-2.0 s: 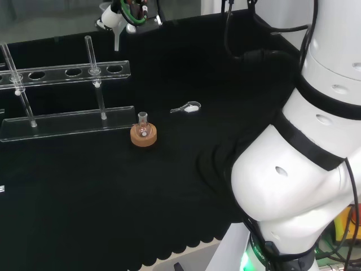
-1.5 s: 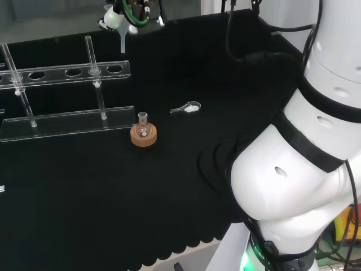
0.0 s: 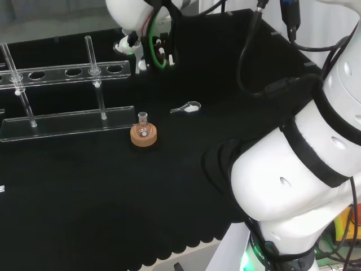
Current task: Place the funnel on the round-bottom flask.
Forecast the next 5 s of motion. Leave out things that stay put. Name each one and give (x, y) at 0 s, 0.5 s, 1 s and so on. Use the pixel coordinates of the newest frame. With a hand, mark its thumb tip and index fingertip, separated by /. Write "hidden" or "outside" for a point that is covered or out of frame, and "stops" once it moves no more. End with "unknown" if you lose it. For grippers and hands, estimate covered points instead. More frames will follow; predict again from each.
translucent plastic funnel: (137, 50) (138, 58) (140, 67) (141, 76) (143, 83) (145, 86) (147, 85) (147, 83) (151, 81) (143, 84) (142, 86)
five-fingered robot hand: (142, 66)/(121, 50) (142, 74)/(123, 58) (142, 83)/(124, 67) (143, 92)/(126, 76) (145, 100)/(127, 83) (148, 103)/(130, 86) (149, 102)/(131, 85) (150, 100)/(132, 83) (153, 98)/(136, 80) (145, 100)/(127, 84) (144, 103)/(126, 86)

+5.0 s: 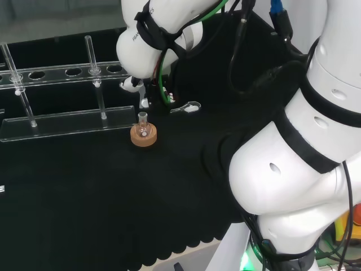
translucent plastic funnel: (142, 86) (142, 88) (143, 93) (143, 94) (147, 95) (141, 95) (142, 95) (147, 94) (146, 97) (145, 101) (144, 104)
five-fingered robot hand: (144, 103)/(126, 86) (144, 105)/(126, 88) (146, 110)/(127, 93) (146, 111)/(127, 93) (149, 111)/(132, 94) (144, 111)/(126, 94) (145, 111)/(126, 94) (151, 111)/(133, 93) (150, 113)/(132, 96) (148, 118)/(130, 101) (147, 121)/(129, 104)

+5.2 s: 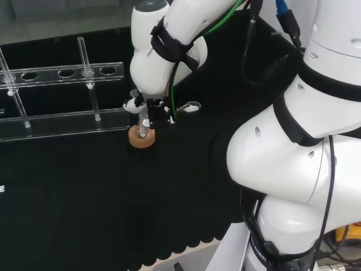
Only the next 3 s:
five-fingered robot hand: (146, 123)/(129, 106) (144, 122)/(127, 106) (143, 121)/(122, 106) (143, 118)/(118, 101) (144, 111)/(117, 94) (146, 102)/(117, 82) (148, 92)/(118, 71)

